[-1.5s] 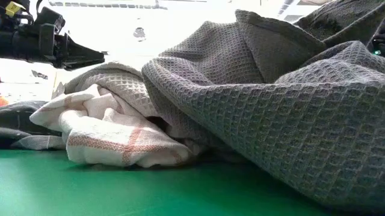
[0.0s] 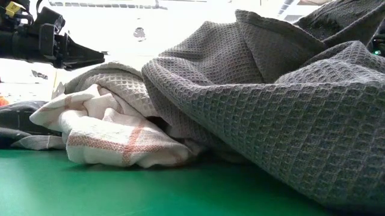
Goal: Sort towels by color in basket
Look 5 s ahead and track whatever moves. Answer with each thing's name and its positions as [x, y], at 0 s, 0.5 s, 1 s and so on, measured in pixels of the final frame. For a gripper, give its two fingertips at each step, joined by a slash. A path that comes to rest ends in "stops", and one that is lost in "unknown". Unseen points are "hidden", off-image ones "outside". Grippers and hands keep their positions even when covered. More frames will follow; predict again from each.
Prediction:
orange towel: hidden hidden hidden hidden hidden hidden hidden hidden [250, 27] [236, 22] hidden
robot's left gripper: [104, 63]/[103, 61] [104, 64]/[103, 59] [104, 66]/[103, 53] [104, 67]/[104, 54] [104, 41]/[101, 27] [116, 45]/[115, 35] [121, 50]/[120, 40] [122, 45]/[122, 35] stops
robot's right gripper: [295, 71]/[295, 73] [295, 71]/[295, 73] [295, 70]/[295, 73] [299, 50]/[297, 53] [271, 50]/[269, 53] [236, 84]/[233, 83] [229, 116]/[227, 114] [222, 46]/[222, 46] outside [244, 3]/[245, 3] [254, 38]/[254, 38]

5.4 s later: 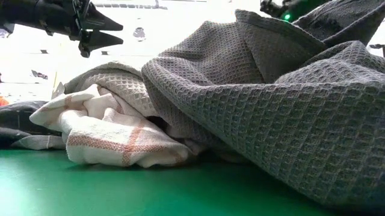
dark gray textured towel: [271, 93] [271, 93] [271, 93] [271, 93] [271, 93] [271, 93] [271, 93] [271, 93] [271, 93] [273, 96] [273, 104]
robot's left gripper: [123, 40]/[123, 30] [123, 40]/[123, 29] [123, 41]/[123, 29] [123, 41]/[123, 29] [122, 46]/[122, 34] [121, 47]/[120, 36] [110, 8]/outside [91, 58]/[80, 44] [70, 53]/[50, 39] [55, 34]/[30, 11] [58, 35]/[37, 13]
robot's right gripper: [254, 47]/[254, 47] [244, 76]/[244, 76] [261, 84]/[262, 84] [240, 91]/[240, 91] [236, 95]/[241, 98] [234, 59]/[237, 63] [242, 35]/[238, 44] [289, 32]/[284, 45] [284, 15]/[275, 33] [331, 22]/[316, 39] outside

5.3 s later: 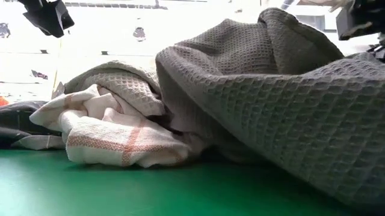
gray waffle-weave towel: [290, 101] [277, 107] [276, 105] [276, 108] [276, 110] [279, 96] [224, 42] [261, 18] [240, 44] [253, 56] [232, 67]
dark gray textured towel: [274, 108] [271, 99] [269, 97] [269, 96] [270, 101] [266, 104] [256, 105] [257, 103] stops
rust orange towel: hidden [374, 47] [365, 31] hidden hidden hidden [361, 139] stops
robot's left gripper: [58, 36]/[37, 13] [66, 26]/[45, 2] [73, 27]/[55, 5] [73, 27]/[55, 5] [78, 29]/[62, 8] [78, 26]/[61, 4] [117, 6]/outside [123, 3]/[120, 0] outside outside outside
robot's right gripper: outside [307, 37]/[305, 39] outside outside/[287, 11] [256, 35]/[243, 47] [247, 16]/[246, 17] outside outside outside outside [214, 24]/[214, 25]

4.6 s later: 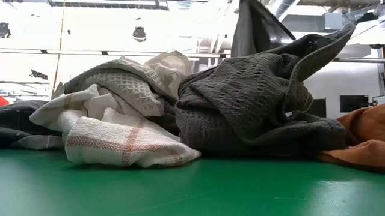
gray waffle-weave towel: [259, 57] [226, 69] hidden hidden hidden hidden hidden hidden hidden hidden hidden
robot's left gripper: outside outside outside outside outside outside outside outside outside outside [102, 8]/outside
robot's right gripper: outside [214, 25]/[214, 26] [262, 84]/[262, 84] [248, 94]/[249, 94] [243, 60]/[244, 60] [228, 104]/[228, 104] [231, 77]/[231, 79] [218, 87]/[220, 87] [215, 87]/[215, 87] [221, 73]/[220, 73] [209, 87]/[205, 83]

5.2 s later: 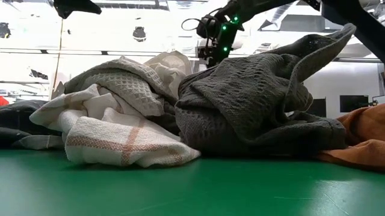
robot's left gripper: [101, 11]/outside [100, 11]/outside [100, 12]/outside [99, 13]/outside [99, 13]/outside [99, 13]/outside [101, 17]/[98, 6] [105, 25]/[102, 16] [106, 32]/[103, 25] [111, 26]/[109, 17] [113, 44]/[109, 39]
robot's right gripper: [209, 87]/[208, 86] [209, 81]/[208, 80] [212, 91]/[208, 87] [210, 91]/[209, 91] [226, 87]/[226, 87] [259, 95]/[259, 95] [250, 101]/[250, 102] [236, 73]/[239, 73] [233, 111]/[235, 111] [236, 82]/[238, 82] [222, 64]/[225, 67]

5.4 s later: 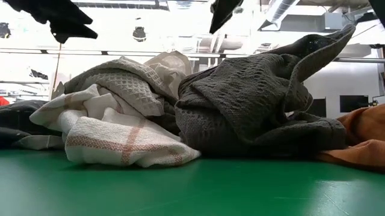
dark gray textured towel: [257, 102] [257, 102] [254, 107] [249, 118] [268, 93] [273, 86] [273, 89] [272, 87] [272, 85] [262, 76] [253, 67]
robot's left gripper: [97, 36]/[92, 25] [85, 57]/[77, 46] [92, 57]/[85, 48] [96, 59]/[93, 50] [96, 59]/[92, 51] [96, 59]/[92, 51] [96, 59]/[92, 51] [96, 59]/[92, 51] [108, 47]/[105, 41] [118, 29]/[116, 19] [131, 1]/outside
robot's right gripper: [214, 27]/[212, 33] [238, 48]/[231, 54] [264, 70]/[255, 70] [244, 126]/[241, 124] [261, 24]/[261, 24] [265, 19]/[265, 19] [261, 21]/[261, 21] [258, 26]/[258, 26] [260, 13]/[260, 13] outside outside

